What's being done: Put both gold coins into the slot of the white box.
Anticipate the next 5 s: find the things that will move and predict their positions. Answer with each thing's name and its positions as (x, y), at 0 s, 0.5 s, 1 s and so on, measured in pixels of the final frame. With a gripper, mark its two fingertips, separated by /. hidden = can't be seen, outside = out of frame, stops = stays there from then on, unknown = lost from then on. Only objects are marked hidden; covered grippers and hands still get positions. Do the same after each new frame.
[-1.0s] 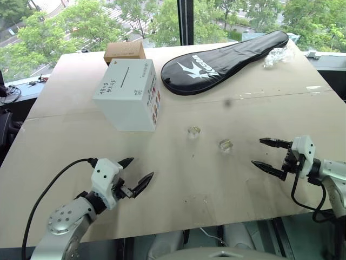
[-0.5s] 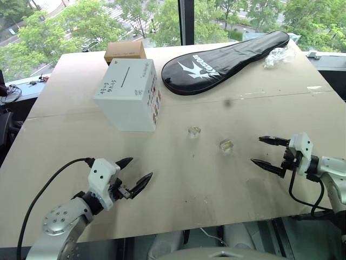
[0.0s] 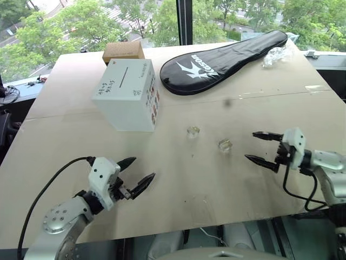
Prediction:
gold coin: (227, 144) (226, 144) (225, 141) (213, 125) (173, 97) (166, 93) (162, 99) (157, 98) (127, 80) (114, 78) (111, 83)
left gripper: (136, 158)/(155, 173) (147, 156)/(162, 178) (147, 152)/(162, 176) (150, 132)/(163, 148) (153, 102)/(157, 100) (154, 97)/(157, 95) (156, 98)/(158, 96) (152, 95)/(154, 94) (124, 77)/(126, 77) (111, 74)/(114, 74) (109, 80)/(111, 80)
right gripper: (252, 134)/(244, 155) (227, 128)/(225, 148) (223, 138)/(224, 140) (213, 123)/(213, 125) (177, 95)/(175, 96) (170, 91)/(168, 92) (167, 97)/(164, 98) (172, 96)/(166, 101) (191, 82)/(183, 102) (195, 73)/(187, 102) (194, 74)/(187, 103)

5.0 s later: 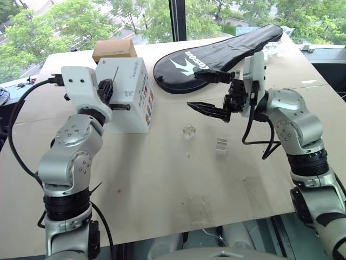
gold coin: (190, 130) (190, 130) (187, 130) (179, 119) (171, 108) (164, 100) (156, 105) (153, 102) (136, 85) (107, 68) (105, 81)
left gripper: (109, 80)/(111, 80) (90, 81)/(125, 81) (126, 124)/(146, 143) (126, 117)/(140, 128) (126, 110)/(135, 113) (128, 99)/(135, 103) (150, 105)/(153, 104) (152, 103)/(155, 102) (135, 86)/(137, 85) (107, 70)/(109, 70) (104, 82)/(107, 82)
right gripper: (194, 74)/(187, 103) (200, 88)/(191, 113) (191, 118)/(180, 136) (182, 109)/(174, 121) (173, 101)/(169, 107) (165, 94)/(163, 95) (157, 97)/(155, 99) (158, 93)/(154, 95) (170, 77)/(161, 84) (184, 71)/(176, 92) (180, 72)/(173, 95)

